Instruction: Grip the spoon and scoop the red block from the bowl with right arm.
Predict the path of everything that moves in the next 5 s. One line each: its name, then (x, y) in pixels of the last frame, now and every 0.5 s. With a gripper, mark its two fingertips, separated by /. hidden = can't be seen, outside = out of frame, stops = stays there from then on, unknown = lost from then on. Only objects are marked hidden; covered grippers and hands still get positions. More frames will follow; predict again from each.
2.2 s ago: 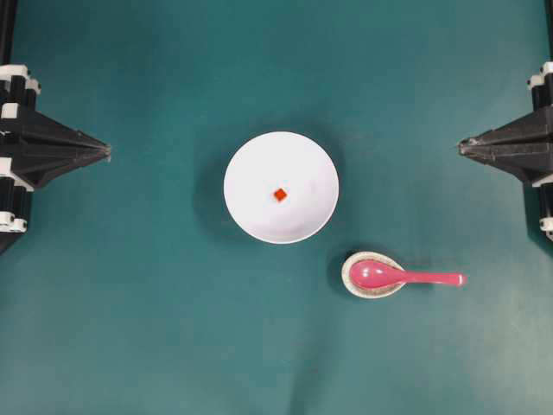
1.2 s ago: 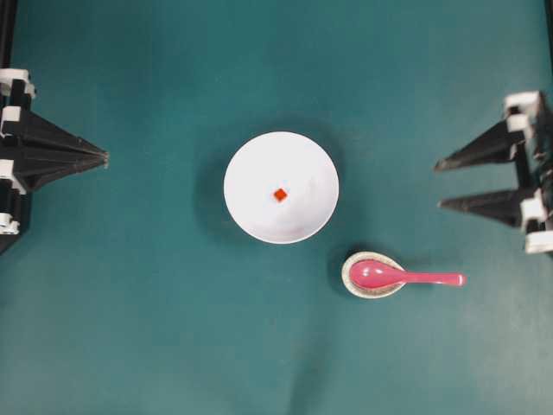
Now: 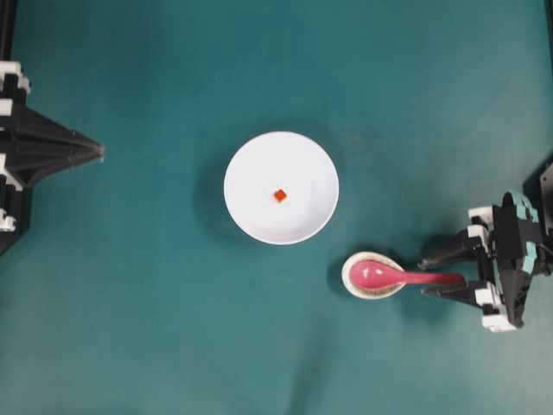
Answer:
pink spoon: (403, 276) (402, 275) (402, 275) (391, 266) (364, 244) (336, 221) (322, 202) (318, 185) (326, 192) (317, 192) (300, 186)
small red block: (280, 195) (280, 195) (280, 195) (280, 195) (280, 195) (280, 195) hidden hidden (280, 195) (274, 189) (264, 180)
robot's left gripper: (83, 145)/(83, 154) (84, 146)/(83, 155) (84, 146)/(83, 155) (84, 146)/(84, 155) (85, 146)/(84, 155) (86, 147)/(85, 156) (92, 154)/(92, 162) stops
robot's right gripper: (431, 302)/(426, 255) (436, 297)/(431, 251) (436, 296)/(432, 251) (436, 291)/(432, 262) (436, 288)/(431, 258) (384, 234)/(385, 204) (336, 215)/(338, 188) (330, 197)/(335, 168) (336, 204)/(339, 174) (320, 203)/(323, 174) (308, 200)/(311, 171)

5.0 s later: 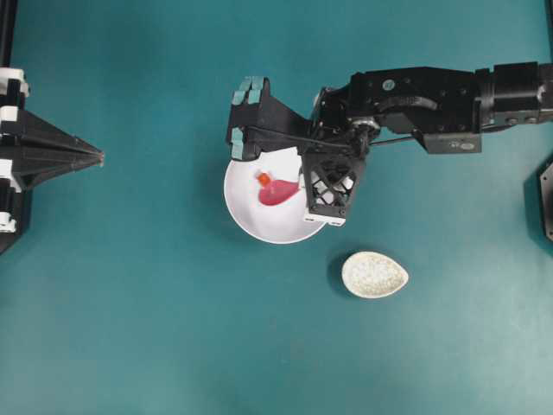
pink spoon: (299, 186) (289, 182) (278, 178) (273, 175) (290, 179) (302, 181) (307, 180) (306, 178) (308, 180) (324, 186) (333, 186)
small red block: (264, 179) (251, 175) (238, 171) (230, 168) (243, 171) (253, 172) (257, 172) (258, 179) (267, 197) (285, 205) (283, 201)
white bowl: (281, 188) (276, 186) (271, 184) (268, 183) (276, 185) (281, 187) stops
robot's right gripper: (310, 199)/(313, 170) (319, 195)/(321, 165) (287, 189)/(292, 160) (287, 191)/(292, 162) (306, 195)/(312, 167) (317, 200)/(323, 171) (316, 200)/(322, 171) (324, 192)/(332, 165) (315, 197)/(323, 170) (327, 195)/(335, 165) (341, 200)/(348, 170)

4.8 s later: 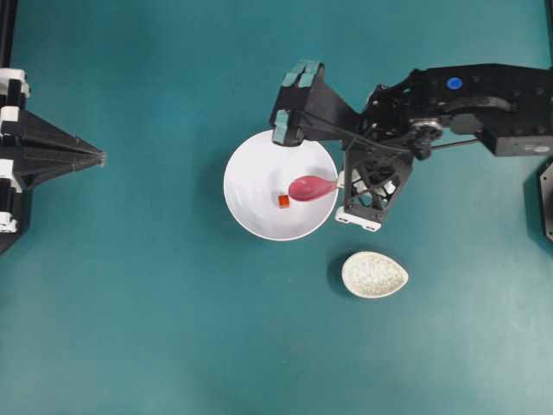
pink spoon: (333, 185) (334, 189) (326, 193) (301, 194) (310, 192) (307, 186) (307, 177) (297, 179) (281, 178) (274, 177) (271, 176)
small red block: (283, 201) (283, 201) (282, 201) (268, 186) (269, 184) (269, 182) (266, 179) (255, 179) (239, 177) (233, 175) (232, 175)
white bowl: (281, 185) (281, 185) (281, 185) (281, 185) (281, 185) (281, 185) (281, 185) (281, 185) (272, 181) (268, 179) (266, 178)
robot's right gripper: (345, 200)/(352, 170) (343, 202)/(351, 172) (337, 207)/(344, 178) (310, 209)/(316, 179) (326, 206)/(333, 177) (312, 202)/(319, 173) (318, 190)/(325, 162) (308, 193)/(315, 164) (292, 193)/(299, 164) (282, 191)/(290, 163) (280, 191)/(288, 163)

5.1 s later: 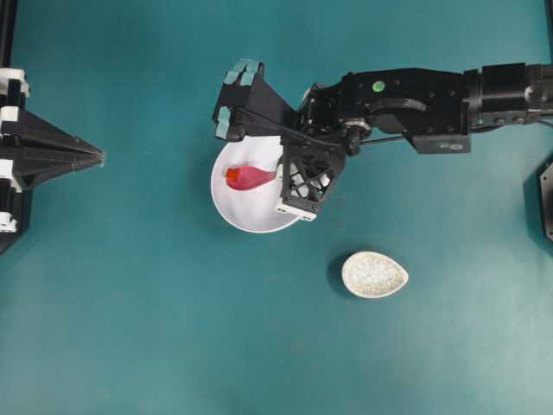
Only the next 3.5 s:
pink spoon: (270, 176) (288, 180) (308, 178) (327, 165) (321, 148) (308, 137) stops
small red block: (232, 175) (247, 177) (269, 173) (291, 160) (285, 144) (272, 132) stops
white bowl: (266, 178) (278, 184) stops
robot's right gripper: (282, 191)/(290, 163) (303, 199)/(310, 171) (322, 196)/(329, 168) (364, 186)/(367, 155) (348, 164)/(352, 130) stops

